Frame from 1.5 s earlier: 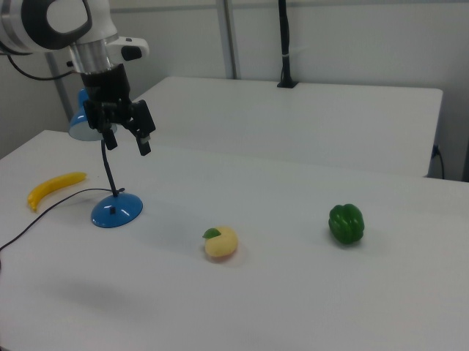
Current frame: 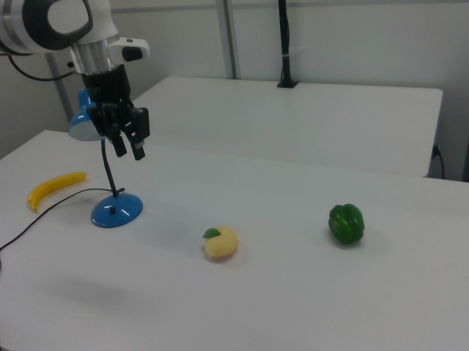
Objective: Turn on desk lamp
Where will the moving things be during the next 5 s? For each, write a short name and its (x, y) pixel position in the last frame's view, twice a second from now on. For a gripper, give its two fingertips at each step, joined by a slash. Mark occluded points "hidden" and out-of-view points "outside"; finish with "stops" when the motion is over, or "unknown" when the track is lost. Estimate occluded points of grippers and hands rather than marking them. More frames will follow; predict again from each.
gripper: (151, 156)/(134, 153) (141, 157)/(141, 157) (128, 174)/(128, 174) (125, 189)/(124, 189) (122, 201)/(122, 201) (123, 204)/(122, 204) stops

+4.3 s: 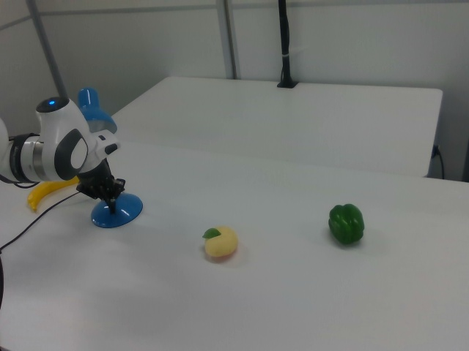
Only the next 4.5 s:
gripper: (124, 205)/(124, 205) (124, 205)/(124, 205) (125, 205)/(124, 205) (125, 205)/(124, 205) (129, 206)/(128, 206) (147, 199)/(146, 199) (146, 163)/(145, 163) (159, 158)/(141, 154) (155, 149)/(126, 144) (146, 153)/(117, 148)

